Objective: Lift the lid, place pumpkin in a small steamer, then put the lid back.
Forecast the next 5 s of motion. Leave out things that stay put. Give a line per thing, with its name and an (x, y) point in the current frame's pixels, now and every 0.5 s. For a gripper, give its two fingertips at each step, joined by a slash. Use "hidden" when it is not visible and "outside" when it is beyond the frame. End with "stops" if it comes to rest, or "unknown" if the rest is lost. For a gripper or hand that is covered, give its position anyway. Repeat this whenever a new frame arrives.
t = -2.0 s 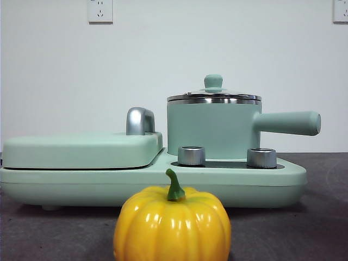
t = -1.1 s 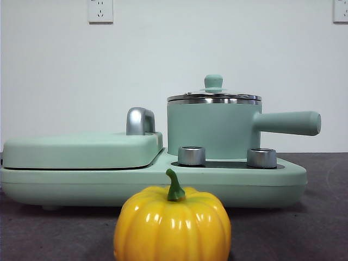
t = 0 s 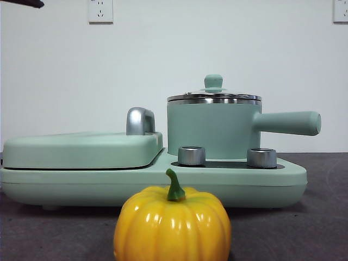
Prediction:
glass lid with green knob: (214, 91) (214, 91) (214, 91) (214, 91) (214, 91) (214, 91) (213, 88) (200, 62) (163, 42) (118, 44) (91, 48)
left gripper: (43, 6)/(63, 0) (94, 11)/(121, 0) (165, 34)/(197, 11) (202, 73)/(237, 55) (204, 89)/(235, 82) (209, 88)/(228, 86) (209, 84)/(227, 82) (195, 56)/(214, 52) (158, 33)/(177, 31) (114, 36)/(132, 35) (88, 41)/(105, 40)
right gripper: outside outside outside outside outside outside outside outside (209, 0)/(256, 30) (149, 19)/(217, 65) (124, 123)/(209, 145)

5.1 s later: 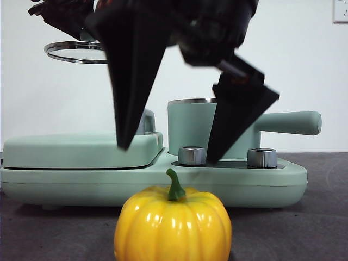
glass lid with green knob: (86, 49) (86, 49) (86, 49) (85, 49) (84, 49) (84, 49) (83, 51) (84, 54) (84, 55) (86, 55) (105, 52)
yellow pumpkin: (172, 226) (172, 226) (169, 202) (169, 147) (189, 72) (210, 100) (212, 120) (210, 121) hidden hidden hidden
left gripper: (83, 41)/(101, 40) (83, 41)/(101, 40) (83, 41)/(101, 40) (83, 41)/(100, 40) (81, 42)/(99, 41) (81, 42)/(99, 41) (80, 44)/(98, 43) (81, 46)/(99, 46) (82, 47)/(99, 47) (84, 47)/(101, 46) (101, 44)/(120, 42)
right gripper: (123, 149)/(211, 162) (116, 219)/(210, 210) (113, 222)/(209, 203) (126, 160)/(206, 151) (161, 75)/(211, 85) (189, 107)/(227, 109) (195, 128)/(231, 128) (188, 134)/(227, 134) (182, 131)/(223, 130) (182, 74)/(223, 79) (196, 8)/(241, 22)

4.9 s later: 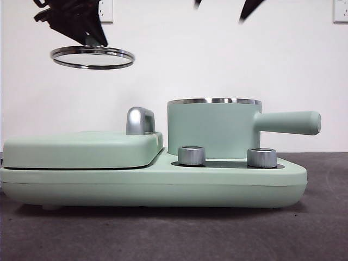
glass lid with green knob: (92, 54) (137, 46) (188, 34) (213, 60) (220, 83) (214, 89) stops
left gripper: (89, 46)/(107, 45) (132, 37)/(152, 35) (182, 25)/(203, 20) (207, 53)/(227, 48) (214, 77)/(233, 73) (209, 85)/(228, 83) (211, 88)/(230, 86) (208, 87)/(228, 85) (182, 72)/(211, 59) (71, 0)/(111, 27) outside

